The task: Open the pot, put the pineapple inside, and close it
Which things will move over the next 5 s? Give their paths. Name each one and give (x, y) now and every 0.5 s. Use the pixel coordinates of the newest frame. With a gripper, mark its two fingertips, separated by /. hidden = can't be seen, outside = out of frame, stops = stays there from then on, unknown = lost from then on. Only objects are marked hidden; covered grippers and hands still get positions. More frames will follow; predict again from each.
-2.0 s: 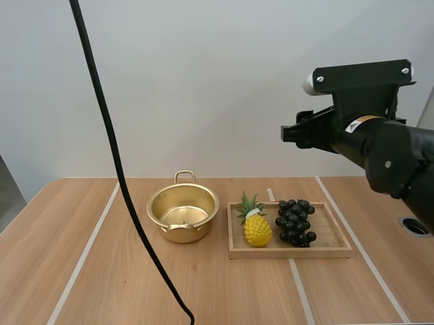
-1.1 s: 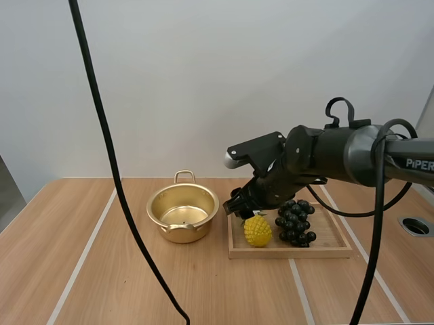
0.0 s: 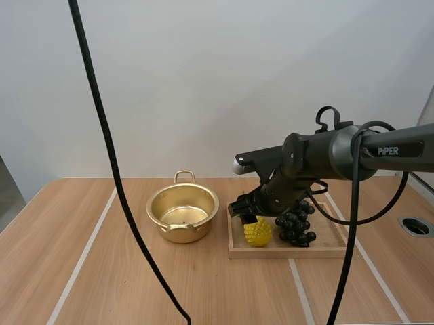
yellow toy pineapple: (256, 224) (256, 224) (256, 224) (256, 224) (256, 223) (256, 223) (247, 155) (233, 97) (185, 142) (173, 181) (191, 200)
robot's right gripper: (243, 220)/(273, 212) (244, 233)/(273, 226) (242, 226)/(271, 219) (242, 235)/(271, 227) (244, 234)/(268, 224) (243, 233)/(267, 223) (238, 147)/(265, 137) (221, 88)/(249, 82) (178, 146)/(201, 139) (163, 196)/(179, 178) (184, 215)/(195, 195)

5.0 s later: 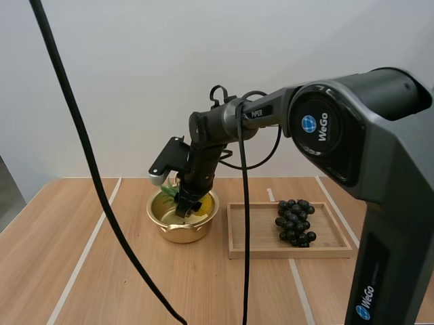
yellow toy pineapple: (191, 200) (191, 205) (191, 207) (190, 209) (190, 211) stops
gold pot lid with black knob: hidden hidden hidden hidden hidden hidden hidden hidden (168, 145) (176, 184) (180, 189)
robot's left gripper: outside outside outside outside outside outside outside (143, 33)/(158, 38) (163, 137)/(174, 141) (175, 178)/(184, 182) (179, 184)/(187, 187)
robot's right gripper: (184, 215)/(195, 195) (187, 223)/(197, 202) (187, 226)/(198, 206) (187, 229)/(199, 206) (181, 191)/(194, 167) (210, 133)/(234, 112) (285, 75)/(286, 75) (314, 43)/(314, 43) (317, 42)/(317, 42) stops

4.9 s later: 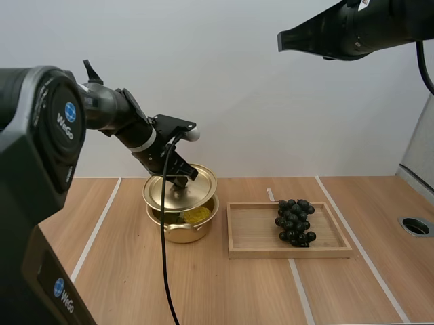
gold pot lid with black knob: (180, 188) (181, 194) (182, 200) stops
robot's left gripper: (177, 181)/(186, 184) (188, 191)/(196, 195) (182, 192)/(190, 197) (182, 195)/(190, 200) (183, 198)/(191, 203) (175, 180)/(196, 194) outside outside outside/(79, 34) (39, 130)/(105, 130) (79, 194)/(129, 195)
robot's right gripper: (320, 42)/(320, 42) (324, 41)/(324, 41) (325, 41)/(325, 41) (325, 42)/(325, 42) (326, 45)/(326, 45) (326, 45)/(326, 45) (326, 46)/(326, 46) (325, 41)/(325, 41) (318, 44)/(318, 44) (328, 140)/(328, 140) (335, 181)/(335, 181)

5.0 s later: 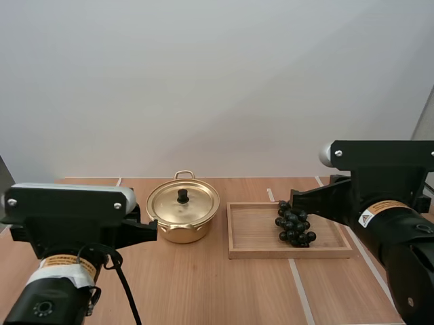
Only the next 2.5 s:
robot's left gripper: (79, 194)/(129, 195) (76, 227)/(123, 220) (88, 236)/(133, 233) (87, 235)/(132, 232) (112, 234)/(124, 232) (127, 233)/(127, 233)
robot's right gripper: (335, 181)/(335, 181) (326, 206)/(326, 206) (328, 232)/(328, 232) (327, 241)/(327, 241) stops

